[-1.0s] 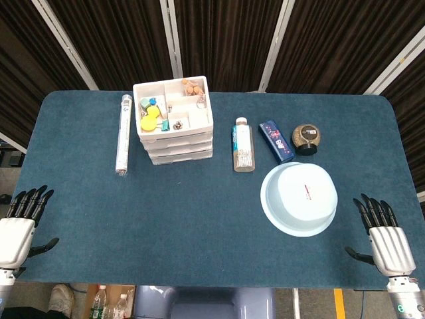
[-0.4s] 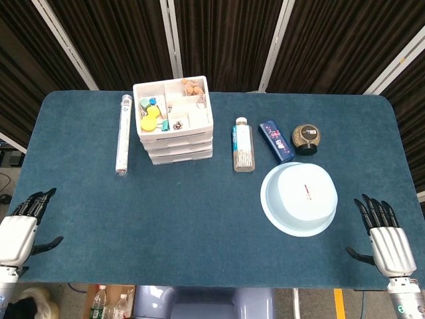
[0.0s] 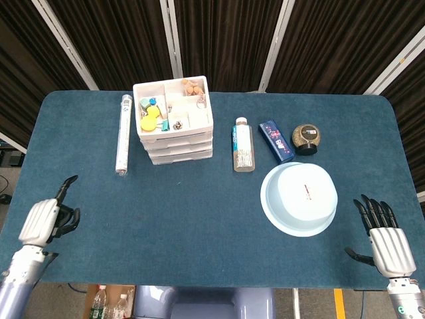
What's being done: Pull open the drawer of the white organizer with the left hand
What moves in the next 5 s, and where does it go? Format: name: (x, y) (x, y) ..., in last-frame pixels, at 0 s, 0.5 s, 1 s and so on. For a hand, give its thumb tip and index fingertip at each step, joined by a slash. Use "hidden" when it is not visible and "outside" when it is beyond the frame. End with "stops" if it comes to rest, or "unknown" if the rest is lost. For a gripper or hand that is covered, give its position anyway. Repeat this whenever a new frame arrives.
clear plastic drawer: (177, 138) (177, 138) (177, 138) (177, 138) (177, 138) (177, 138) (182, 140) (184, 146) stops
left robot hand: (78, 209)/(78, 176) (148, 189)/(148, 164) (177, 173)/(177, 152) (181, 166)/(179, 146) (185, 163)/(183, 143) (190, 160)/(189, 143) (193, 159)/(195, 144) (194, 168)/(197, 151) (185, 175)/(189, 156) (176, 172)/(186, 155) (171, 165)/(179, 151)

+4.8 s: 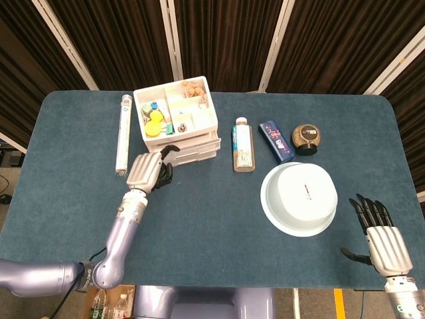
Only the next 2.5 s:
clear plastic drawer: (184, 148) (185, 150) (189, 155) (193, 160) stops
left robot hand: (170, 163)/(179, 150) (171, 167)/(179, 154) (179, 177)/(188, 165) (185, 186)/(195, 174) (182, 198)/(185, 162) (136, 212)/(138, 164)

